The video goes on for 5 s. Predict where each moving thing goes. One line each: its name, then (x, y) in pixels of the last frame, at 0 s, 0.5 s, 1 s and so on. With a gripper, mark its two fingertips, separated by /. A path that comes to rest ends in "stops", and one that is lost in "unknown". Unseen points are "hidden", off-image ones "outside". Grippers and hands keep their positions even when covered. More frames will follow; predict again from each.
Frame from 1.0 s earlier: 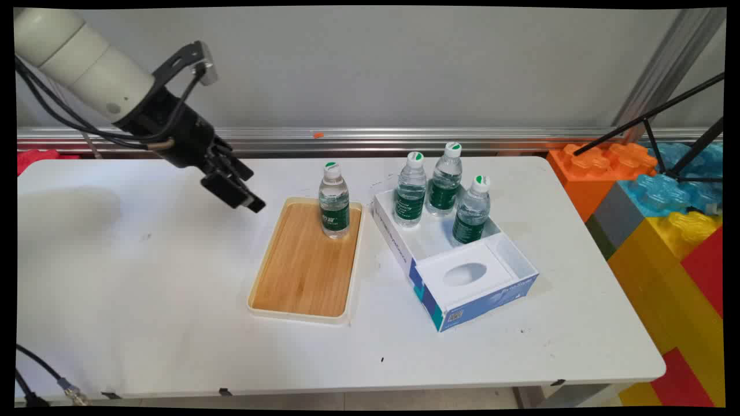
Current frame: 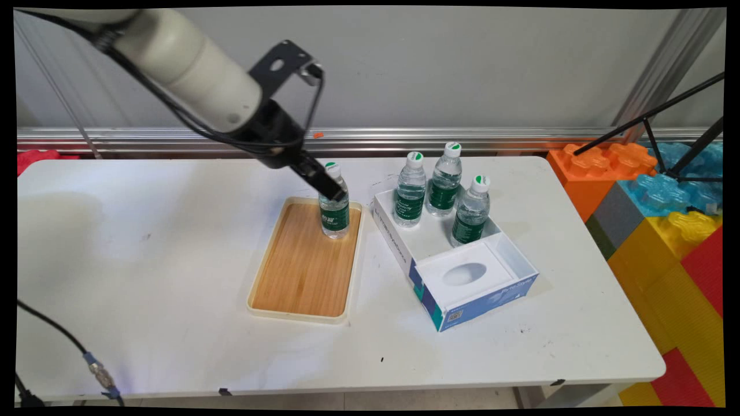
clear water bottle with green label: (410, 191) (410, 191) (410, 191) (410, 191) (410, 191) (410, 191) (410, 191) (408, 191) (415, 174) (392, 153) (319, 152)
black robot gripper: (339, 196)/(333, 180) (370, 197)/(367, 182) (390, 199)/(387, 184) (407, 202)/(406, 186) (417, 206)/(416, 189) (423, 208)/(422, 189) (425, 205)/(424, 187) (421, 201)/(421, 188) (428, 183)/(427, 170) (407, 157)/(405, 143) (330, 159)/(331, 143)

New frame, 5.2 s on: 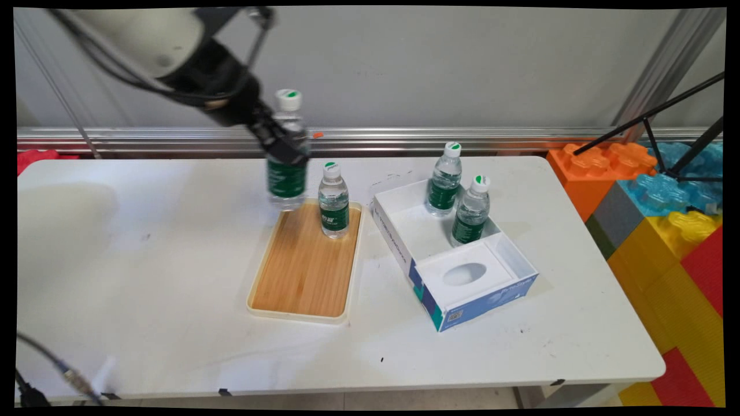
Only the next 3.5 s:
clear water bottle with green label: (288, 153) (241, 161) (253, 171) (268, 181) (278, 192) (282, 198) (283, 202) (284, 206)
black robot gripper: (297, 161)/(299, 144) (251, 171)/(253, 151) (261, 180)/(262, 159) (272, 189)/(277, 169) (279, 199)/(287, 179) (281, 206)/(291, 183) (280, 212)/(293, 185) (278, 218)/(296, 187)

